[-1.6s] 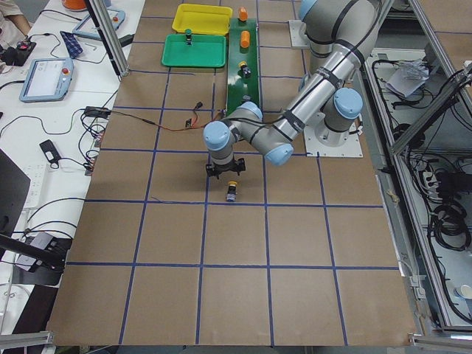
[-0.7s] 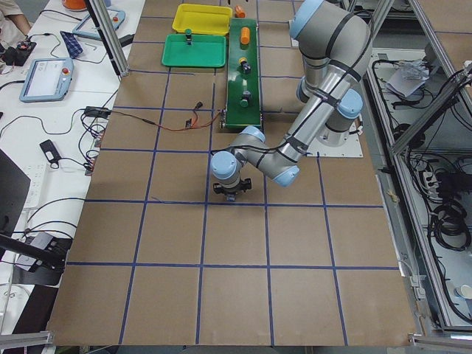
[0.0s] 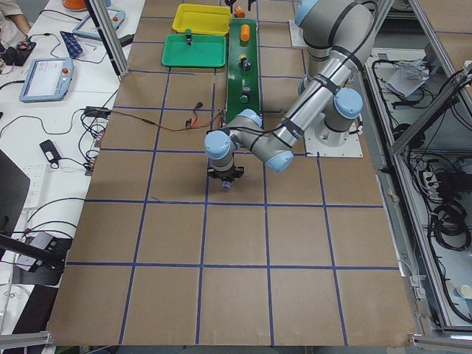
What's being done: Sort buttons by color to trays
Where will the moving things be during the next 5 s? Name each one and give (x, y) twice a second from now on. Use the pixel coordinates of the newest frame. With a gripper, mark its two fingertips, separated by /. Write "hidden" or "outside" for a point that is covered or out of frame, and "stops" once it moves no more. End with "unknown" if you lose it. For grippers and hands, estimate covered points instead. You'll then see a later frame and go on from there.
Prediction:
yellow push button: (226, 181) (231, 156) (236, 130) (240, 108) (239, 107) (238, 106) (238, 103) (238, 101) (238, 98) (238, 95) (238, 92)
yellow push button: (244, 62) hidden hidden hidden hidden (244, 51) (244, 49) (244, 48) (244, 46) hidden hidden
green push button: (245, 94) hidden hidden hidden hidden (245, 82) (245, 80) (244, 77) (244, 75) (244, 72) (244, 70)
orange cylinder: (245, 32) (245, 31) (245, 29) (245, 27) hidden hidden hidden hidden (245, 17) stops
robot's left gripper: (225, 180)/(234, 179) (222, 140)/(231, 140) (235, 112)/(244, 112) (238, 109)/(247, 109) (232, 107)/(246, 105) (227, 88)/(241, 85) (231, 62)/(245, 57) (226, 58)/(240, 50) (225, 57)/(234, 43) (226, 56)/(229, 41) (229, 56)/(228, 41)
robot's right gripper: (232, 15)/(249, 13) (236, 23)/(252, 20) (233, 28)/(249, 25) (233, 29)/(248, 26) (233, 38)/(248, 34) (233, 44)/(248, 40) (234, 48)/(249, 44) (236, 51)/(251, 45) (239, 50)/(247, 47) (237, 44)/(242, 42) (225, 27)/(230, 25)

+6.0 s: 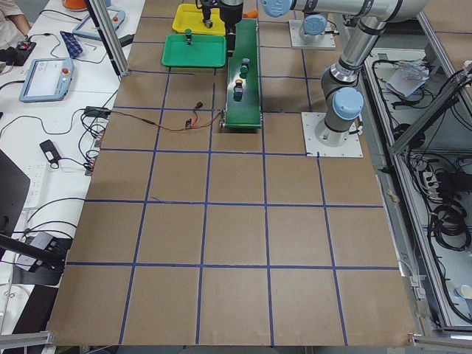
yellow push button: (238, 88) (238, 84) (239, 81) (239, 78) (239, 76) (239, 73) (239, 71) (239, 69) (239, 66) (239, 64) (239, 61)
yellow push button: (207, 22) (203, 24) (198, 25) (194, 27) stops
green push button: (244, 66) (244, 63) (244, 60) (244, 58) (244, 56) (244, 53) (244, 51) (244, 49) (244, 47) (244, 45) (244, 43)
robot's right gripper: (207, 10)/(212, 7) outside outside outside (240, 4)/(255, 1) (239, 14)/(254, 11) (241, 22)/(257, 19) (238, 30)/(254, 28) (237, 35)/(253, 32) (236, 38)/(251, 36) (237, 41)/(252, 38)

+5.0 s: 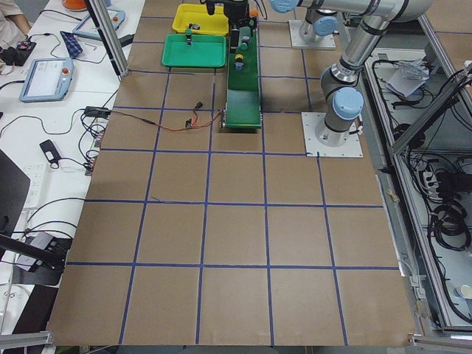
yellow push button: (239, 61) (239, 59) (239, 57) (239, 57) (239, 56) (239, 53) (239, 51) (239, 49) (240, 46) hidden hidden
green push button: (244, 43) hidden hidden hidden (205, 46) stops
robot's right gripper: (237, 41)/(252, 38) (239, 44)/(247, 42) (229, 34)/(236, 32) (207, 33)/(214, 31) (202, 29)/(216, 26) (224, 15)/(239, 10) (231, 17)/(247, 13) (226, 22)/(242, 18) (226, 28)/(242, 24) (227, 36)/(243, 34) (232, 41)/(247, 38)

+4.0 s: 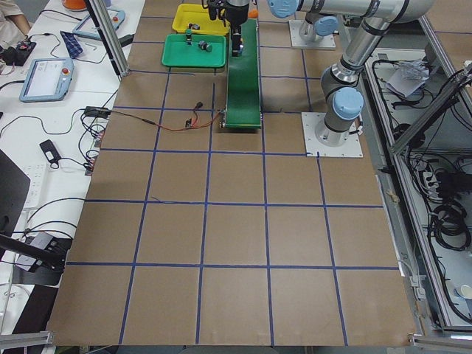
yellow push button: (240, 46) hidden hidden hidden hidden (225, 19) hidden hidden hidden (215, 19) (215, 19)
robot's right gripper: (226, 28)/(242, 24) (227, 36)/(243, 34) (232, 41)/(247, 38) (235, 44)/(248, 41) (237, 43)/(243, 41) (230, 30)/(236, 27) (223, 11)/(228, 9) (213, 5)/(218, 2) (211, 7)/(216, 3) (210, 6)/(219, 1) outside

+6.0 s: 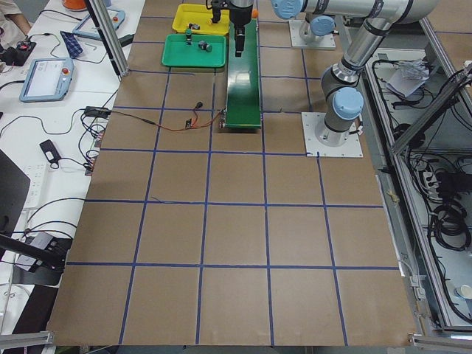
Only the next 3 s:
robot's left gripper: (238, 57)/(237, 41) (238, 57)/(237, 41) (236, 58)/(235, 42) (237, 56)/(236, 41) (243, 56)/(241, 41) (247, 56)/(244, 40) (252, 53)/(249, 38)

